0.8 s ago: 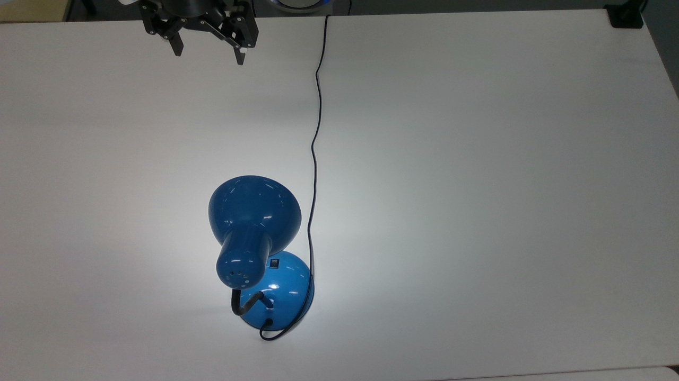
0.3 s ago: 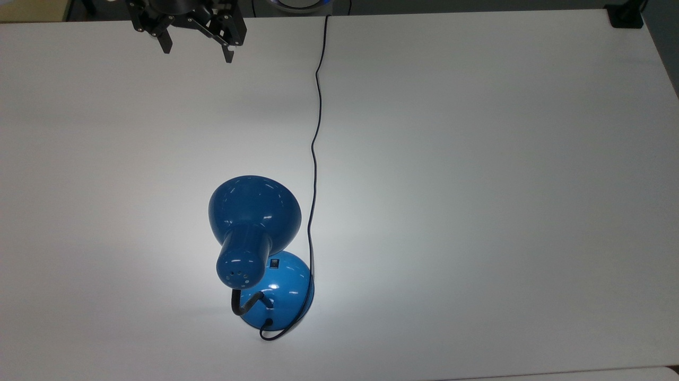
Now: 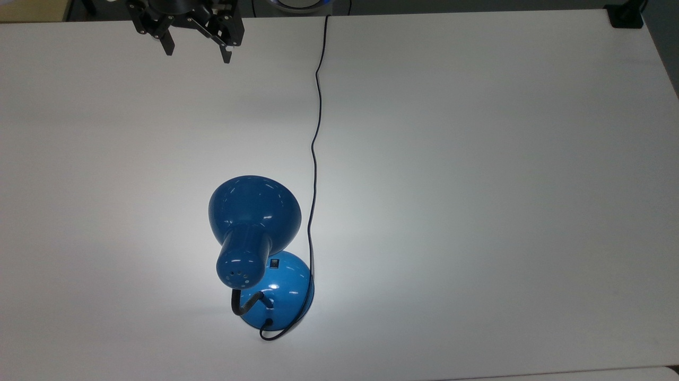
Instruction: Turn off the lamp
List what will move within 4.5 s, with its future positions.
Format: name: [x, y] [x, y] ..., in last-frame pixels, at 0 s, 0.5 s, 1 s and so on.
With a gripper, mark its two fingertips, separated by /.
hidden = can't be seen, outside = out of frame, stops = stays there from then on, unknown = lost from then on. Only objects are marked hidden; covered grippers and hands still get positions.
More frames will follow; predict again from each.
gripper: [176, 53]/[227, 59] [215, 118]/[222, 118] [244, 198]/[244, 198] [257, 246]/[257, 246] [271, 261]/[271, 261] [275, 263]/[276, 263] [283, 261]/[283, 261] [288, 249]/[289, 249] [252, 138]/[280, 142] unknown

